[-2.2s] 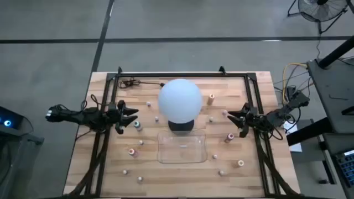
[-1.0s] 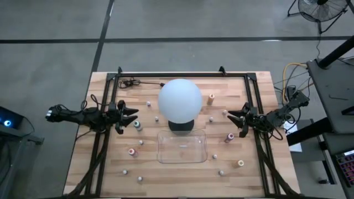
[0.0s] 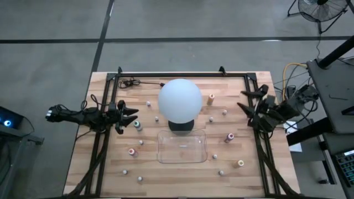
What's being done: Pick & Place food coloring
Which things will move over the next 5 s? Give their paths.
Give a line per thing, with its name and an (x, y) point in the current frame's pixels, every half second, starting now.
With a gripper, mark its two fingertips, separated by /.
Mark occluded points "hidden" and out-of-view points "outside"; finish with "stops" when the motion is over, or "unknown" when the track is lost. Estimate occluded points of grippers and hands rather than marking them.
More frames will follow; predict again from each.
robot's right gripper: (237, 101)/(241, 91) (248, 83)/(253, 77) (241, 84)/(248, 78) (240, 93)/(250, 89) (230, 106)/(238, 102) (224, 110)/(231, 106) (221, 114)/(228, 110) (221, 115)/(227, 110) (221, 115)/(226, 111) (219, 113)/(222, 112) (220, 114)/(222, 112)

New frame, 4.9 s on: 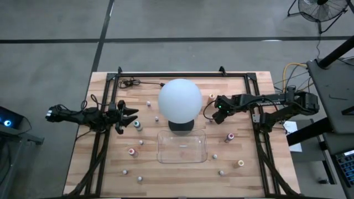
robot's right gripper: (220, 113)/(222, 112) (220, 115)/(222, 113) (220, 115)/(222, 114) (221, 113)/(223, 112) (226, 115)/(227, 113) (226, 127)/(227, 125) (219, 139)/(219, 137) (206, 147)/(207, 145) (197, 149)/(198, 147) (193, 150)/(193, 148) (191, 155)/(191, 153)

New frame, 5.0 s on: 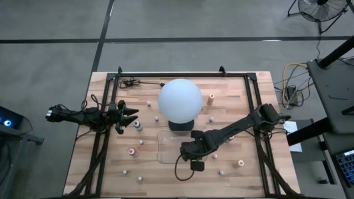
robot's right gripper: (191, 155)/(191, 153) (190, 158)/(190, 156) (190, 158)/(190, 155) (191, 158)/(190, 155) (190, 159)/(190, 153) (190, 152)/(190, 146) (200, 143)/(203, 136) (218, 135)/(221, 124) (224, 134)/(225, 122) (218, 125)/(217, 114) (211, 123)/(211, 113)

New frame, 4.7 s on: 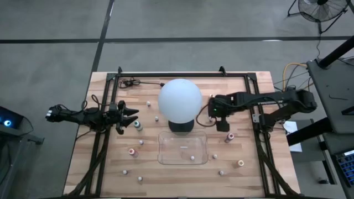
small white-capped food coloring bottle: (211, 119) (211, 119) (211, 119) (211, 119) (211, 119) (211, 119) (211, 119) (215, 120) (218, 122) hidden hidden
robot's right gripper: (213, 122)/(213, 112) (209, 124)/(209, 113) (210, 124)/(210, 114) (209, 124)/(209, 114) (209, 122)/(210, 116) (210, 121)/(210, 118) (210, 121)/(210, 119) (215, 121)/(215, 119) (218, 123)/(218, 121) (222, 135)/(222, 132) (216, 150)/(215, 147)

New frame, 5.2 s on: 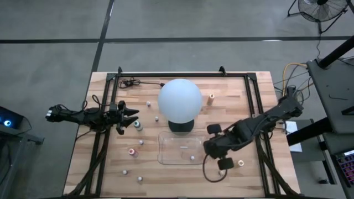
robot's right gripper: (210, 153)/(209, 150) (195, 157)/(195, 154) (181, 156)/(181, 153) (185, 157)/(185, 154) (186, 159)/(187, 157) (187, 159)/(188, 157) (188, 159)/(188, 157) (188, 160)/(189, 156) (189, 160)/(189, 154) (193, 153)/(193, 145) (205, 153)/(205, 142)

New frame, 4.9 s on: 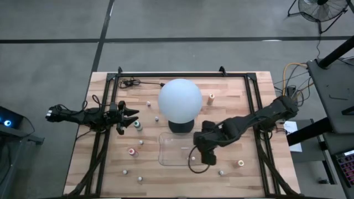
robot's right gripper: (201, 152)/(201, 142) (221, 158)/(219, 145) (222, 161)/(219, 149) (219, 163)/(217, 152) (215, 164)/(212, 153) (214, 163)/(212, 153) (214, 161)/(213, 153) (214, 160)/(214, 155) (215, 158)/(215, 156) (221, 154)/(220, 152) (222, 151)/(222, 148)

